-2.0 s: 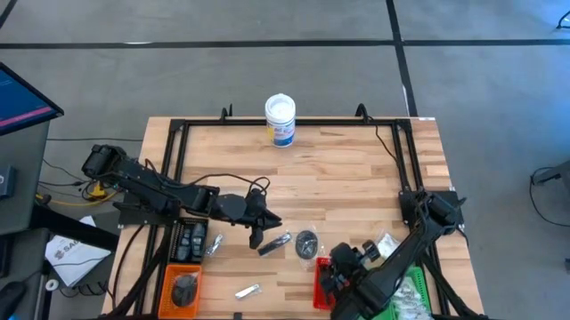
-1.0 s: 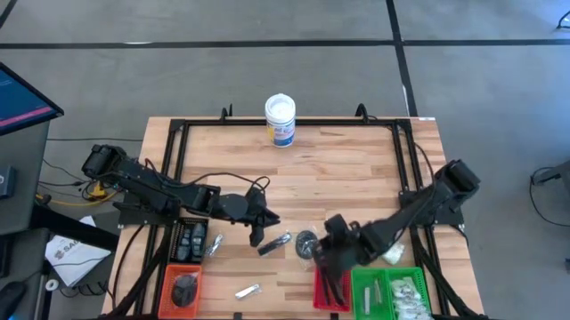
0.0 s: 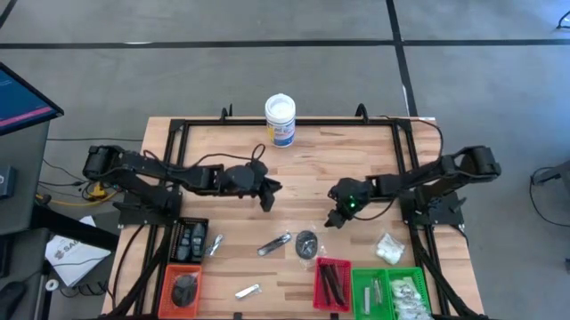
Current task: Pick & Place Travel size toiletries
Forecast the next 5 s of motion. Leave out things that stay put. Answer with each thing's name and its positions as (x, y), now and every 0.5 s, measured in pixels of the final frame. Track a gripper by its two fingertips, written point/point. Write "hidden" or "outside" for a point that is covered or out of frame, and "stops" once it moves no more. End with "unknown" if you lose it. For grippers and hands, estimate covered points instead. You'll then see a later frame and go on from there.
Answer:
robot's right gripper: (324, 226)/(327, 224) (319, 226)/(322, 224) (312, 229)/(314, 226) (310, 233)/(312, 230) (308, 233)/(310, 230) (305, 230)/(308, 226) (302, 234)/(305, 231) (306, 240)/(308, 237) (306, 240)/(307, 237) (306, 238)/(306, 238) (305, 228)/(305, 228)

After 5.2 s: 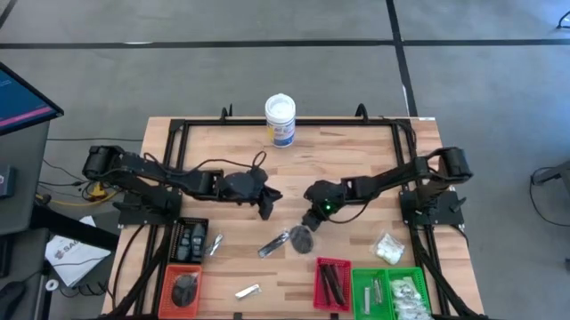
round black compact in clear wrapper: (301, 239) (300, 237) (299, 236) (299, 236) (298, 235) (297, 235) (298, 235) (294, 241) (283, 255) (234, 264) (181, 287)
robot's left gripper: (281, 192)/(282, 195) (268, 208)/(270, 211) (276, 207)/(278, 210) (285, 217)/(287, 223) (292, 219)/(292, 227) (294, 220)/(293, 226) (292, 228)/(292, 234) (295, 230)/(295, 231) (284, 244)/(284, 245) (241, 254)/(241, 254) (187, 276)/(187, 277)
robot's right gripper: (302, 224)/(302, 224) (300, 221)/(300, 221) (298, 221)/(298, 221) (297, 222)/(297, 222) (296, 222)/(296, 222) (296, 221)/(296, 221) (296, 221)/(296, 221) (295, 220)/(295, 220) (294, 218)/(296, 217) (293, 215)/(297, 212) (292, 210)/(295, 207)

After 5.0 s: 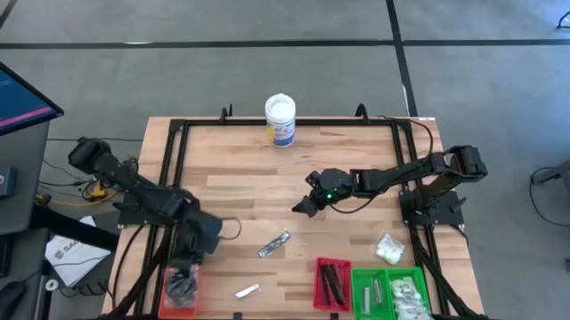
round black compact in clear wrapper: (181, 287) (169, 284) (170, 284) (171, 288) (171, 295) (177, 297) (183, 291) stops
robot's left gripper: (187, 276)/(187, 277) (175, 279)/(174, 280) (176, 280)/(176, 281) (176, 282)/(176, 282) (171, 285)/(171, 286) (168, 290)/(170, 291) (164, 287)/(166, 288) (165, 287)/(169, 288) (172, 286)/(183, 289) (184, 289)/(196, 291) (224, 260)/(230, 258)
robot's right gripper: (292, 210)/(295, 207) (292, 210)/(295, 207) (292, 210)/(295, 208) (292, 210)/(295, 208) (294, 218)/(297, 215) (296, 224)/(297, 221) (297, 226)/(298, 223) stops

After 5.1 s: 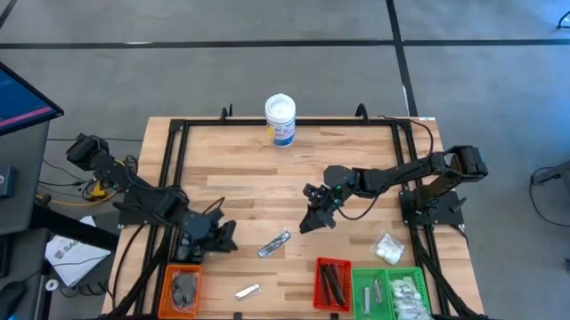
small wrapped silver nail clipper: hidden (215, 244) (215, 244) hidden hidden (231, 239) hidden hidden hidden (239, 231) (239, 231)
robot's left gripper: (230, 253)/(236, 251) (242, 236)/(246, 237) (224, 242)/(225, 242) (219, 234)/(219, 234) (213, 239)/(213, 239) (226, 238)/(226, 238) (244, 225)/(244, 225) (243, 224)/(244, 227) (239, 222)/(244, 232) (237, 222)/(243, 234) (237, 227)/(242, 236)
robot's right gripper: (300, 232)/(298, 228) (301, 233)/(301, 231) (294, 216)/(294, 215) (290, 206)/(291, 206) stops

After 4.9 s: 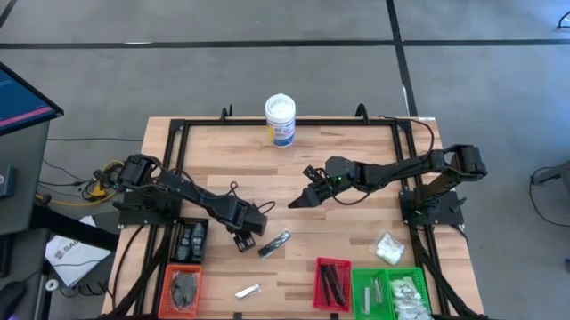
small wrapped silver nail clipper: (239, 231) hidden hidden hidden (273, 188) (273, 184) (272, 177) stops
robot's left gripper: (237, 226)/(242, 237) (243, 231)/(244, 233) (247, 230)/(248, 232) (268, 215)/(269, 217) (275, 187)/(275, 188) (276, 181)/(276, 182) (274, 174)/(274, 175) (274, 172)/(274, 173) stops
robot's right gripper: (288, 206)/(289, 206) (288, 206)/(289, 206) (288, 206)/(288, 206) (282, 190)/(281, 189) (286, 168)/(285, 167) (272, 171)/(270, 167) (270, 172)/(268, 166) (270, 171)/(268, 166) (270, 167)/(269, 164) stops

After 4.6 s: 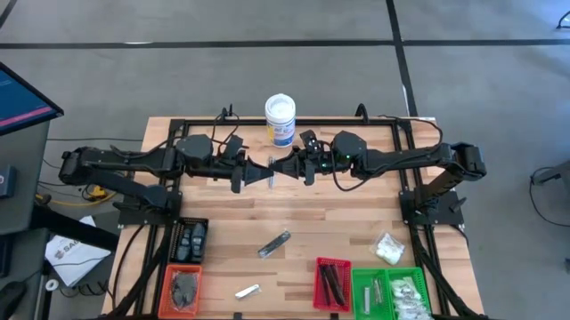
small wrapped silver nail clipper: (271, 173) (271, 173) (274, 175) (284, 182) (301, 200) (322, 231) (342, 263) (357, 286) (367, 303) stops
robot's left gripper: (274, 171)/(274, 172) (273, 168)/(274, 172) (270, 164)/(271, 171) (260, 161)/(263, 168) (259, 163)/(262, 170) (261, 166)/(265, 172) (274, 194)/(279, 200) (283, 221)/(288, 228) (284, 222)/(289, 228) (283, 226)/(288, 234) (282, 228)/(287, 236)
robot's right gripper: (269, 166)/(269, 165) (269, 166)/(269, 165) (269, 169)/(269, 168) (282, 174)/(283, 173) (290, 193)/(291, 192) (304, 227)/(305, 226) (333, 260)/(334, 259) (358, 271)/(360, 270) (360, 297)/(362, 296) (370, 298)/(373, 298) (373, 290)/(376, 290)

